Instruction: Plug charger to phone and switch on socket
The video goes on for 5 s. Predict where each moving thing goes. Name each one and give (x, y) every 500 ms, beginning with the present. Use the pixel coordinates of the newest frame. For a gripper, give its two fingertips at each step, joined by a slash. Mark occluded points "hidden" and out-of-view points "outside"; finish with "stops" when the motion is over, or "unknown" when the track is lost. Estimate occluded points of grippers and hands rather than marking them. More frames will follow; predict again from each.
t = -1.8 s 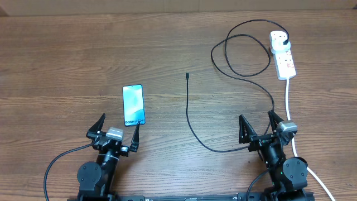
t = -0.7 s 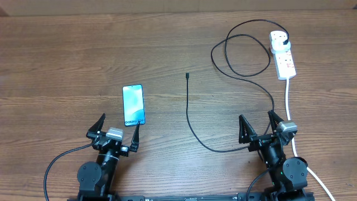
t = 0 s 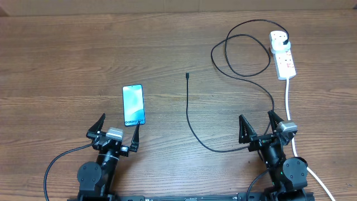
robot's left gripper: (106, 115)/(136, 122) (103, 113)/(134, 120) (103, 113)/(134, 120) (99, 110)/(131, 116) (100, 87)/(132, 95) (104, 76)/(135, 80) (119, 86)/(139, 81) (121, 99)/(138, 96) (123, 99)/(145, 99) (120, 101)/(145, 100) (121, 107)/(144, 104)
robot's right gripper: (243, 116)/(269, 112) (243, 116)/(269, 111) (244, 116)/(271, 111) (247, 108)/(275, 104) (244, 95)/(274, 93) (237, 87)/(266, 86) (232, 85)/(260, 84) (230, 86)/(258, 85) stops

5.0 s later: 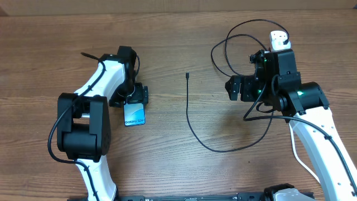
blue-screen Galaxy phone: (134, 105) (134, 105) (134, 104) (133, 102) (133, 99) (138, 96) (151, 94) (164, 87) (170, 82) (165, 86) (157, 90)
robot's left gripper: (121, 107)/(144, 104) (124, 107)/(144, 104) (126, 107)/(141, 104) (125, 104)/(141, 101) (124, 97)/(140, 94) (124, 98)/(140, 95) (142, 100)/(156, 91) (165, 93)/(171, 76) (170, 88)/(173, 69) (162, 96)/(168, 79) (155, 100)/(161, 84)
robot's right gripper: (228, 86)/(256, 86) (229, 86)/(256, 86) (229, 86)/(257, 86) (229, 86)/(257, 86) (229, 86)/(257, 86) (229, 86)/(257, 86) (229, 85)/(256, 85) (229, 85)/(256, 85) (229, 85)/(256, 85) (217, 72)/(241, 75) (184, 82)/(201, 87)

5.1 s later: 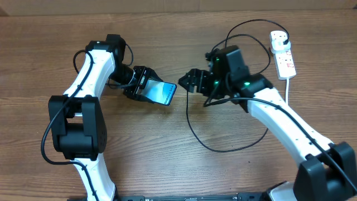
blue-screen Galaxy phone: (156, 91) (154, 91) (158, 93) (162, 94) (173, 83) (185, 71) (186, 65) (184, 60) (182, 55) (183, 50) (183, 46)
robot's left gripper: (154, 100)/(160, 85) (152, 100)/(158, 85) (158, 103)/(165, 87) (159, 103)/(166, 87) (163, 92)/(163, 92) (160, 76)/(160, 76) (168, 63)/(168, 63) (172, 58)/(174, 48) (179, 51)/(182, 40) (180, 45)/(181, 41) (183, 36)/(183, 33)
robot's right gripper: (180, 83)/(197, 87) (160, 93)/(174, 97) (158, 95)/(167, 97) (164, 95)/(166, 96) (165, 100)/(166, 100) (187, 77)/(188, 77) (200, 55)/(200, 55) (199, 52)/(199, 52) (186, 57)/(186, 57) (185, 56)/(185, 56) (187, 52)/(187, 52)

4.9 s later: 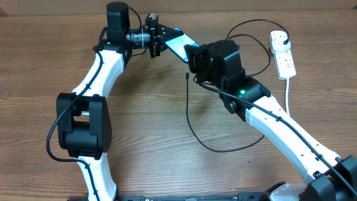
blue-screen Galaxy phone: (184, 46) (182, 45) (183, 41) (185, 38) (180, 36) (165, 38) (148, 40) (129, 37) (136, 46) (136, 47) (142, 48)
robot's left gripper: (182, 37)/(183, 34) (182, 34)/(182, 31) (183, 36)/(183, 31) (186, 36)/(186, 36) (188, 35)/(188, 35) (159, 37)/(159, 37) (159, 39)/(159, 39) (132, 36)/(132, 36) (138, 44)/(138, 44) (138, 45)/(138, 44) (145, 46)/(145, 46)
robot's right gripper: (187, 53)/(187, 53) (185, 48)/(185, 48) (185, 46)/(185, 46) (186, 43)/(186, 43) (175, 41)/(181, 59) (187, 56)/(206, 69) (186, 67)/(212, 70) (183, 64)/(199, 65) (188, 76)/(193, 76) (188, 77)/(191, 77) (189, 77)/(189, 77)

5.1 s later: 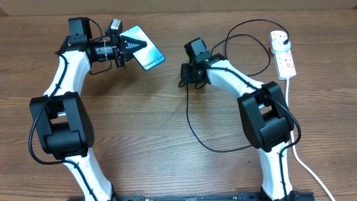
blue-screen Galaxy phone: (143, 48) (142, 48) (142, 48) (142, 49) (151, 50) (159, 45) (157, 42) (155, 39) (157, 32) (150, 30) (149, 30)
robot's left gripper: (145, 46)/(145, 46) (145, 46)/(145, 46) (145, 46)/(145, 46) (145, 46)/(145, 46) (152, 48)/(152, 48) (160, 43)/(160, 43) (161, 43)/(161, 43) (163, 39)/(163, 39) (163, 29)/(163, 29) (154, 28)/(154, 28) (155, 27)/(156, 27)
robot's right gripper: (188, 77)/(188, 77) (192, 83)/(192, 83) (188, 89)/(190, 89) (191, 92)/(191, 92) (189, 67)/(189, 67) (212, 61)/(212, 61) (196, 74)/(196, 74) (174, 90)/(174, 90) (168, 79)/(168, 79) (175, 70)/(175, 70) (172, 72)/(172, 72)

